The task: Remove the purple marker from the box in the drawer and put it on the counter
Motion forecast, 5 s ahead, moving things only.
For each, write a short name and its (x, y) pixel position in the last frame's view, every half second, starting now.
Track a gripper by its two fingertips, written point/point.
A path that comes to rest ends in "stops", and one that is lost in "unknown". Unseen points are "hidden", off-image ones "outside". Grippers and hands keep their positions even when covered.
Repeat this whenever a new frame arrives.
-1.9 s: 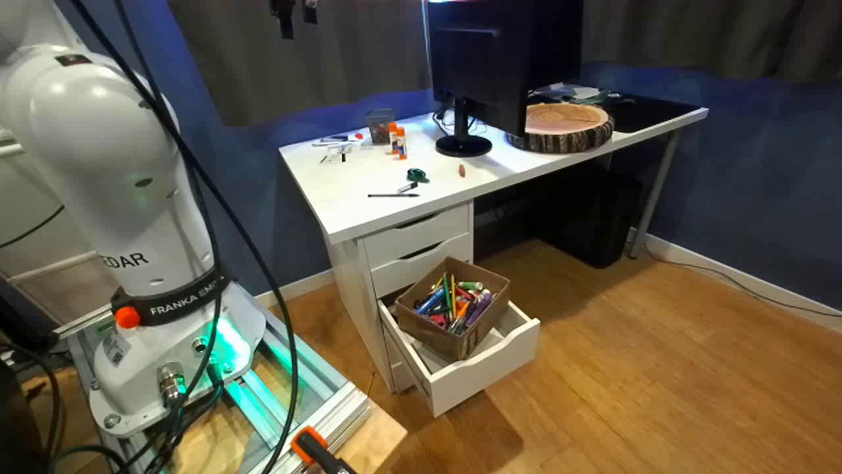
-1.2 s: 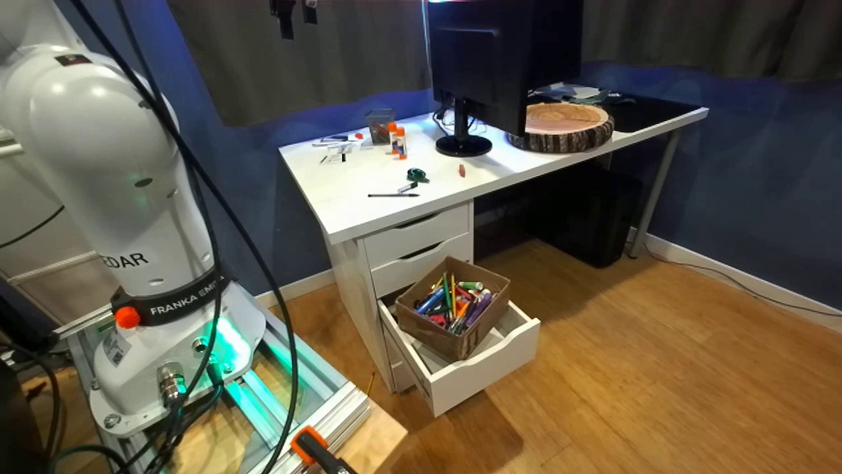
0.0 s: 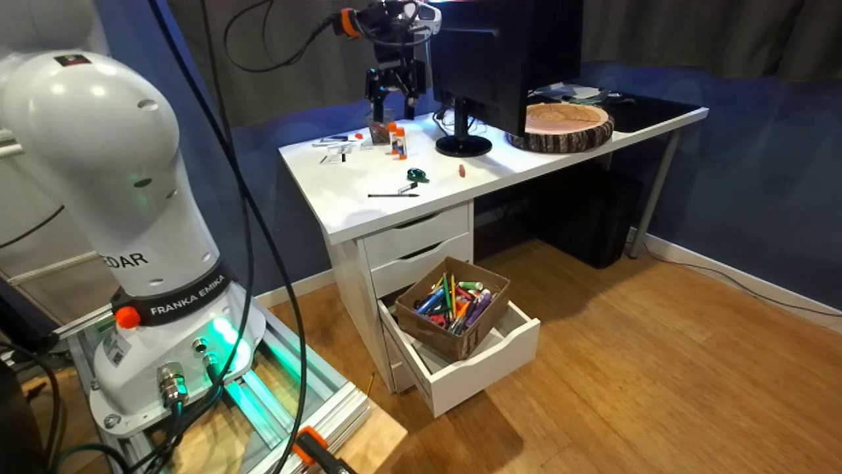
gripper: (411, 119)/(383, 122) (440, 161)/(408, 157) (442, 168)/(410, 163) (454, 187)/(422, 182) (479, 236)/(447, 227) (485, 260)/(452, 249) (486, 260)/(453, 249) (487, 278)/(457, 267) (489, 289)/(463, 280) (490, 297)/(469, 290) (493, 302)/(475, 297)

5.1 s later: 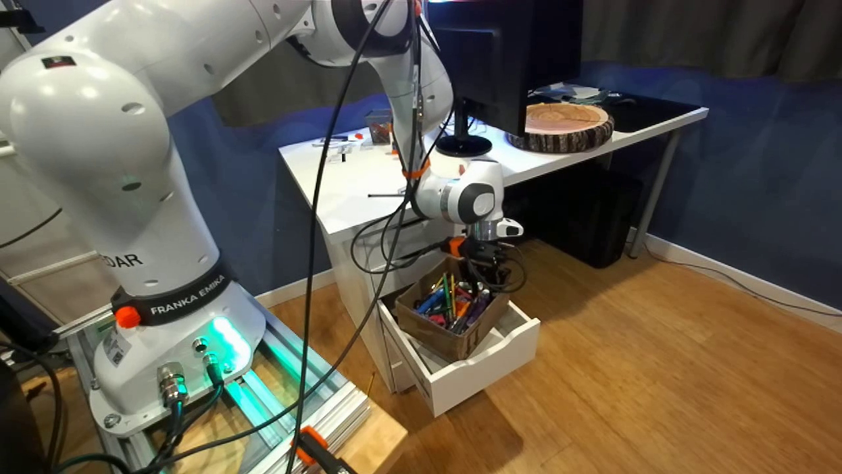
purple marker: (479, 309) (477, 307) (480, 299) (475, 280) (445, 253) (428, 233) (417, 216) (406, 199) (397, 188) (388, 177) (386, 178)
gripper: (492, 302)/(476, 297) (488, 302)/(481, 300) (491, 295)/(485, 294) (490, 274)/(484, 272) (460, 252)/(454, 249) (430, 218)/(425, 214) (424, 208)/(418, 203) (422, 199)/(417, 194) (404, 172)/(399, 167) (397, 169)/(394, 164) (402, 179)/(399, 175)

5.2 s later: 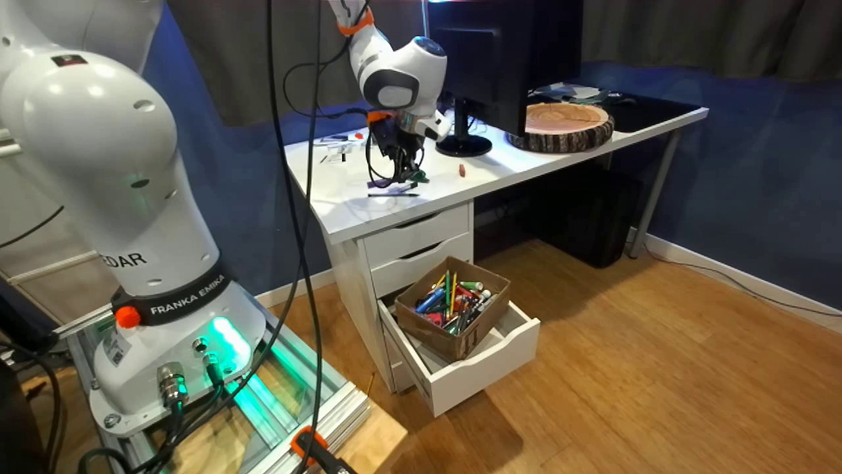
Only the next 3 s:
gripper: (402, 182)/(400, 178) (403, 183)/(401, 179) (408, 183)/(404, 173) (418, 171)/(408, 151) (419, 150)/(401, 131) (418, 152)/(390, 136) (421, 174)/(389, 158)

